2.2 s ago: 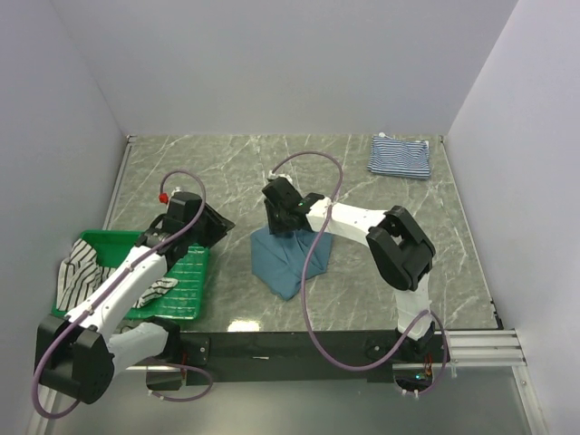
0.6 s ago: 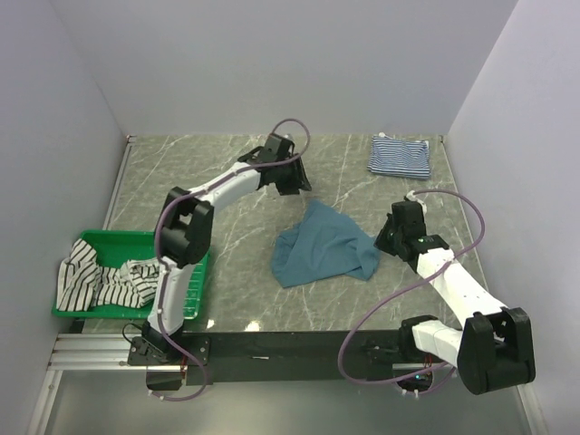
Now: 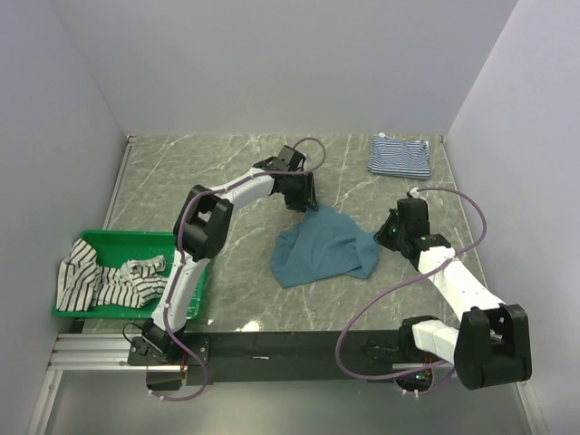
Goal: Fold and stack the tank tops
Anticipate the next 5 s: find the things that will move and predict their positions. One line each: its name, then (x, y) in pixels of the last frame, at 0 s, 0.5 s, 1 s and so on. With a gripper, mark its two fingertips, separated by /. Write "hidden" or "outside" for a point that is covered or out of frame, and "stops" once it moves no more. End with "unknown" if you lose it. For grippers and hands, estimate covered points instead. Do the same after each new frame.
blue tank top: (323, 247) (319, 221) (303, 96) (284, 127) (266, 171) (266, 171) (270, 176) (279, 184) (285, 187) stops
robot's left gripper: (307, 212)/(317, 210) (305, 204)/(305, 204) (225, 45)/(225, 45) (227, 160)/(232, 155) (217, 222)/(224, 214) (196, 178)/(201, 172) (198, 181)/(202, 175) (207, 202)/(210, 197) (212, 204)/(215, 201) stops
robot's right gripper: (376, 236)/(376, 236) (379, 234)/(379, 234) (390, 74)/(390, 74) (373, 161)/(382, 166) (330, 226)/(340, 231) (275, 197)/(281, 198) (280, 218)/(287, 219) (320, 230)/(320, 230) (326, 231)/(331, 231) (322, 235)/(330, 236) (324, 235)/(327, 236)

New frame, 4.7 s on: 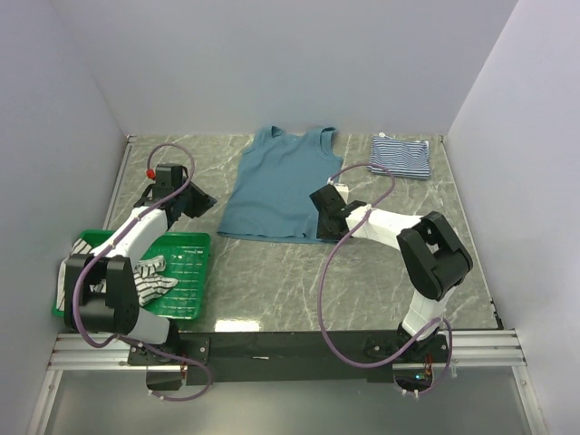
blue tank top: (285, 187) (285, 187) (288, 187) (299, 191) (303, 195) (306, 198) (306, 198) (307, 198) (306, 188) (305, 182) (295, 191)
robot's left gripper: (212, 204)/(215, 201) (212, 206)/(215, 203) (212, 209)/(215, 206) (222, 222)/(226, 218) (249, 238)/(254, 235) (251, 249)/(256, 246) (248, 253)/(253, 249) (253, 256)/(256, 254) (249, 241)/(249, 241) (211, 127)/(211, 127) (200, 83)/(200, 83)
robot's right gripper: (323, 235)/(328, 236) (326, 235)/(326, 235) (331, 217)/(331, 217) (376, 228)/(376, 228) (375, 238)/(375, 238) (376, 237)/(376, 237) (377, 236)/(377, 236) (378, 236)/(378, 236) (375, 228)/(375, 228) (403, 150)/(403, 150) (409, 119)/(409, 119)

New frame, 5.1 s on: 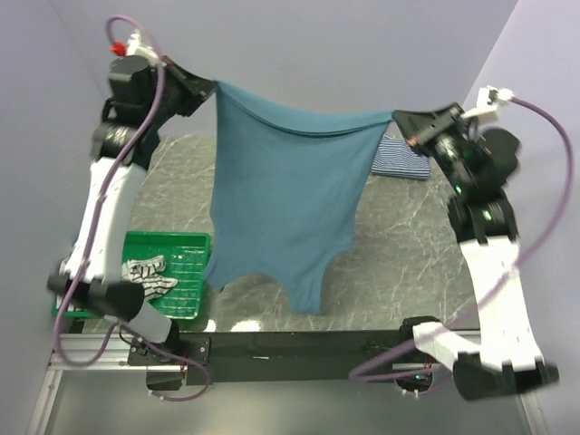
blue tank top: (290, 196) (302, 89) (300, 187) (307, 203) (317, 212) (343, 179) (329, 219) (320, 165) (312, 122) (313, 210) (315, 217)
robot's left gripper: (216, 84)/(216, 84) (218, 56)/(218, 56) (235, 201)/(235, 201) (251, 261)/(251, 261) (250, 251)/(250, 251) (231, 133)/(231, 133) (225, 121)/(225, 121) (218, 56)/(218, 56) (221, 116)/(221, 116) (248, 253)/(248, 253) (244, 269)/(249, 267)
robot's right gripper: (396, 111)/(396, 111) (384, 63)/(384, 63) (368, 218)/(368, 218) (380, 260)/(380, 260) (393, 239)/(393, 239) (458, 135)/(458, 135) (449, 129)/(449, 129) (418, 80)/(418, 80) (397, 129)/(397, 129) (379, 247)/(379, 247) (388, 262)/(396, 273)

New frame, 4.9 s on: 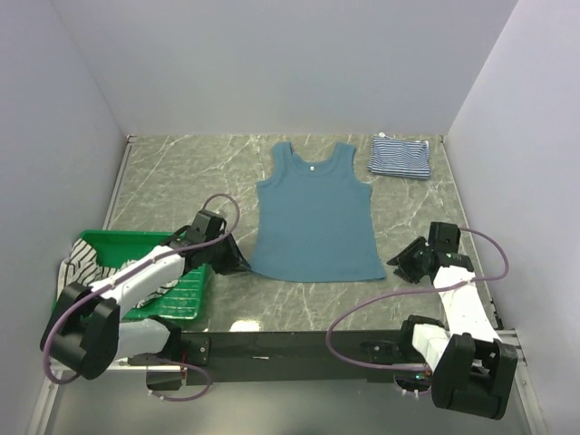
blue tank top: (315, 217) (315, 217) (315, 217) (315, 217) (315, 218) (317, 221) (318, 222) (313, 222) (303, 223) stops
robot's left gripper: (246, 269)/(249, 267) (232, 214)/(242, 207) (215, 171)/(222, 164) (221, 172)/(227, 166) (226, 179)/(231, 172) (248, 204)/(253, 200) (253, 205)/(258, 201) (253, 194)/(253, 194) (236, 183)/(236, 183) (267, 181)/(267, 181) (281, 188)/(281, 188)
robot's right gripper: (389, 262)/(394, 270) (328, 245)/(343, 250) (243, 265)/(251, 265) (243, 268)/(250, 267) (252, 274)/(253, 274) (269, 285)/(269, 285) (267, 283)/(267, 283) (263, 283)/(263, 283) (239, 276)/(239, 276) (273, 277)/(273, 277) (284, 285)/(284, 285)

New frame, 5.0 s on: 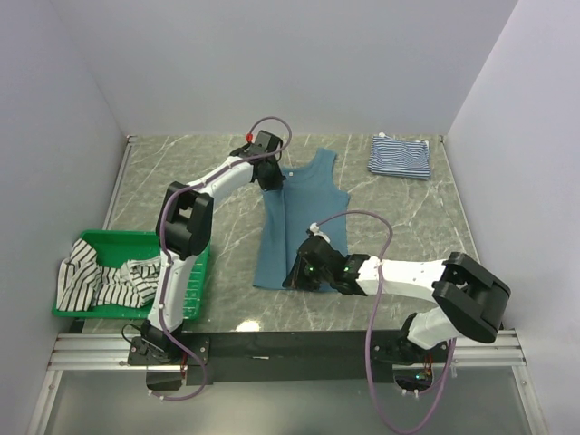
robot's left gripper: (281, 187)/(281, 187) (282, 189)/(284, 188) (267, 177)/(273, 174) (228, 160)/(228, 160) (242, 163)/(243, 163) (256, 157)/(256, 157) (266, 142)/(266, 142) (268, 148)/(269, 147) (244, 123)/(248, 119) (291, 178)/(295, 175) (323, 261)/(332, 261)
robot's right gripper: (284, 285)/(284, 285) (290, 288)/(291, 288) (291, 273)/(300, 276) (260, 267)/(262, 267) (261, 280)/(263, 280) (261, 283)/(263, 283) (260, 284)/(261, 284) (256, 284)/(257, 284) (242, 275)/(250, 274) (343, 201)/(352, 207) (344, 205)/(355, 211)

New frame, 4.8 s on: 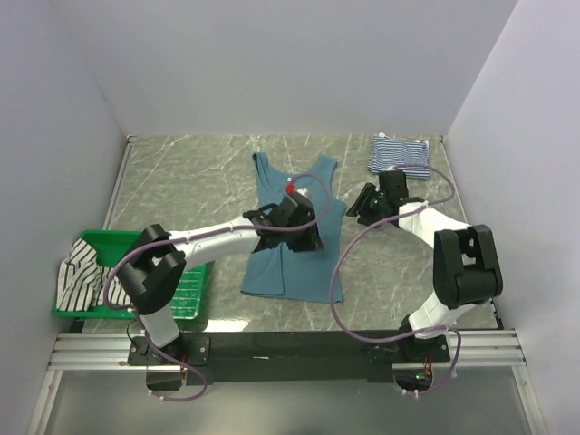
robot's left gripper: (315, 248)/(322, 247) (332, 281)/(342, 282) (337, 294)/(346, 296) (340, 301)/(340, 301) (342, 303)/(342, 303) (334, 308)/(334, 308) (325, 308)/(325, 308) (296, 296)/(296, 296) (276, 299)/(276, 299) (272, 298)/(272, 298) (327, 313)/(327, 313)
robot's right gripper: (347, 213)/(357, 220) (342, 205)/(351, 210) (346, 207)/(346, 207) (356, 214)/(356, 214) (349, 209)/(355, 213) (348, 213)/(348, 213) (347, 212)/(347, 212) (318, 200)/(318, 200) (302, 200)/(302, 200) (303, 200)/(303, 200) (345, 214)/(345, 214)

